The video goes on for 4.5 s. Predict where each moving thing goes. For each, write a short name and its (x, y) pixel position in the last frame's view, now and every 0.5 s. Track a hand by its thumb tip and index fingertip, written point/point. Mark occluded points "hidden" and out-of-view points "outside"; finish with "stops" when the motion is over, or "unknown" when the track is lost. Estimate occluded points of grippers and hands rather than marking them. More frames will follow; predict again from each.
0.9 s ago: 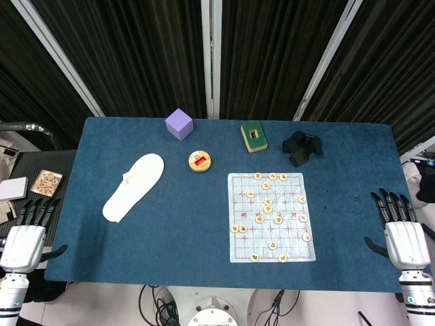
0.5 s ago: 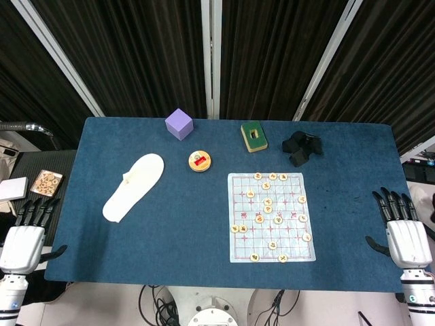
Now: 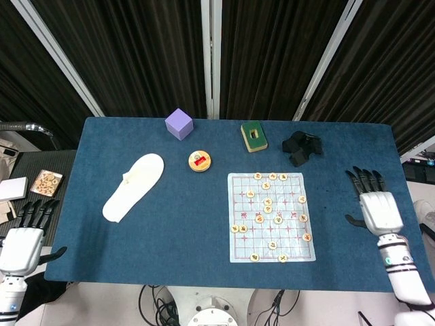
round wooden Chinese chess piece: (283, 177) (283, 177) (283, 177) (283, 178) (283, 177) (284, 190) (288, 208) stops
right robot hand: (346, 216)/(347, 171) (302, 191)/(291, 158) (288, 186)/(284, 164) (287, 184)/(284, 170) (286, 181)/(284, 170) (286, 195)/(283, 183) (291, 212)/(286, 202) (290, 213)/(285, 203) (291, 213)/(282, 196) (316, 203)/(307, 173)

